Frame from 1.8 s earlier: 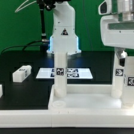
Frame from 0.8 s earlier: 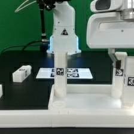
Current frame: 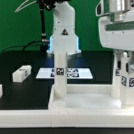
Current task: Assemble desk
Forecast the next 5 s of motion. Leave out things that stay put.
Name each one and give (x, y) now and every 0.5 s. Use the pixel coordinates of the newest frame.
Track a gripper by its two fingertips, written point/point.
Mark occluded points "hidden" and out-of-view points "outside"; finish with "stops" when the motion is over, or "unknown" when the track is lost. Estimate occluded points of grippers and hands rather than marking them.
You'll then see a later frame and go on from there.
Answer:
gripper: (124, 69)/(132, 71) (123, 69)/(128, 71) (119, 69)/outside (116, 71)/outside (123, 71)/outside (122, 71)/outside (124, 71)/(128, 74) (125, 68)/outside (123, 70)/outside (118, 75)/outside (124, 75)/outside

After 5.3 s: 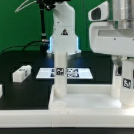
gripper: (125, 75)/outside (125, 74)/(130, 78) (121, 71)/outside (118, 70)/outside (120, 71)/outside (124, 70)/outside (119, 70)/(127, 72) (127, 69)/(130, 72) (121, 68)/outside (117, 70)/outside (123, 74)/outside

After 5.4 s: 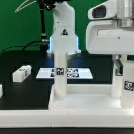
gripper: (126, 74)/outside (131, 73)/outside outside (129, 73)/outside (121, 72)/outside (125, 72)/outside (123, 72)/(133, 75) (128, 72)/(129, 75) (126, 71)/(124, 75) (119, 62)/(118, 68) (106, 46)/(103, 49)

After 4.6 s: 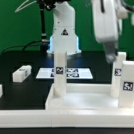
gripper: (112, 54)/(110, 58) (106, 47)/(103, 49) (99, 47)/(99, 49) (64, 40)/(71, 38) (59, 41)/(75, 38) (28, 48)/(48, 45) (13, 52)/(34, 49) (5, 61)/(25, 57) (2, 66)/(21, 62) (2, 69)/(20, 69) (5, 70)/(22, 70)

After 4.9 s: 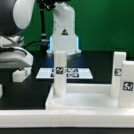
white desk leg: (22, 73) (22, 73) (21, 73) (22, 70) (28, 50) (30, 53) (27, 38) (23, 40) (41, 46) (46, 54) (51, 63)
gripper: (2, 70)/(20, 69) (9, 73)/(25, 73) (13, 73)/(20, 73) (14, 71)/(21, 71) (25, 46)/(34, 47) (25, 49)/(34, 49) (19, 25)/(30, 25) (16, 26)/(28, 26) (33, 26)/(47, 26) (41, 31)/(54, 31) (47, 48)/(60, 49)

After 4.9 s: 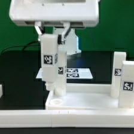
white desk leg: (50, 61) (55, 69) (58, 75) (57, 78) (56, 80) (56, 80) (57, 80) (56, 80) (56, 80) (57, 81) (58, 81)
gripper: (46, 44)/(58, 45) (50, 52)/(63, 53) (53, 57)/(65, 57) (52, 63)/(65, 63) (51, 63)/(64, 65) (44, 63)/(71, 65) (44, 63)/(72, 65) (33, 55)/(62, 55) (42, 57)/(72, 55) (44, 66)/(71, 65) (52, 65)/(63, 66)

